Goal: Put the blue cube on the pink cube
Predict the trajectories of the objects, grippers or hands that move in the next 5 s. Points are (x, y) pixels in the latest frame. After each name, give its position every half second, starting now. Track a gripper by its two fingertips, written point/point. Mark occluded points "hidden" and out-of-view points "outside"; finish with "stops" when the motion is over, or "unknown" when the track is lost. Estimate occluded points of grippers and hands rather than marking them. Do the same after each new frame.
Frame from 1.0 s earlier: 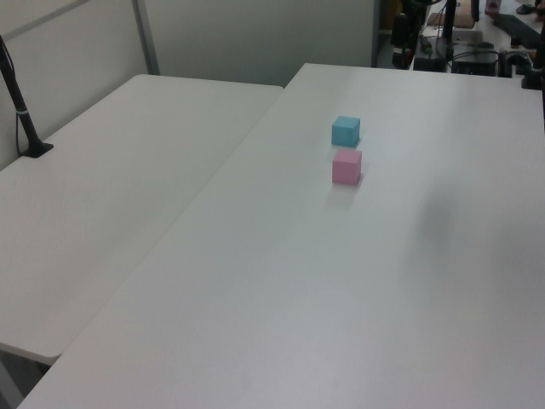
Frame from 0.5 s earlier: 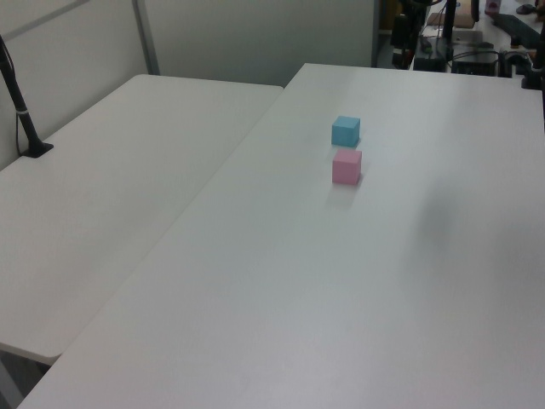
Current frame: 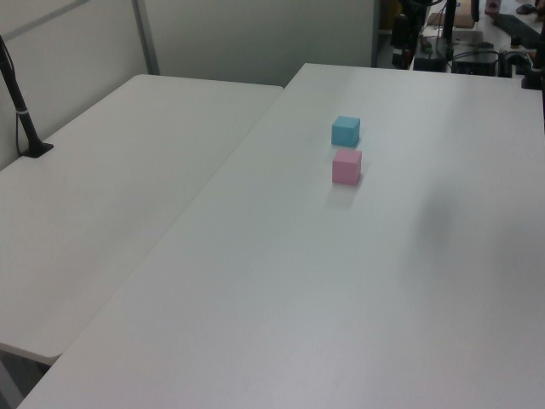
blue cube: (346, 131) (346, 131) (346, 131) (346, 131) (346, 131) (346, 131) (346, 131) (346, 131) (346, 131) (346, 125) (346, 110)
gripper: (411, 50)/(398, 64) (413, 48)/(400, 63) (407, 56)/(396, 73) (401, 60)/(392, 78) (376, 86)/(368, 104) (363, 102)/(349, 118) (355, 112)/(339, 128) (353, 111)/(338, 128) (357, 112)/(342, 129) (356, 123)/(346, 134) (353, 102)/(343, 113)

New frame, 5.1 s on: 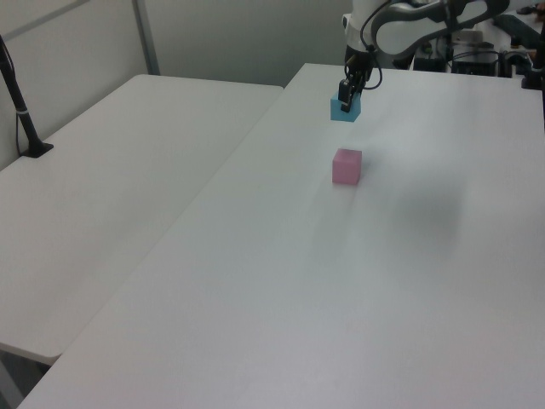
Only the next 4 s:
blue cube: (346, 107) (350, 122) (352, 138) (349, 143) stops
gripper: (355, 99)/(345, 110) (365, 116)/(358, 128) (359, 128)/(350, 140) (359, 135)/(350, 147) (356, 133)/(347, 145) (360, 128)/(346, 147) (372, 93)/(354, 110) (411, 44)/(390, 59) (424, 33)/(404, 46)

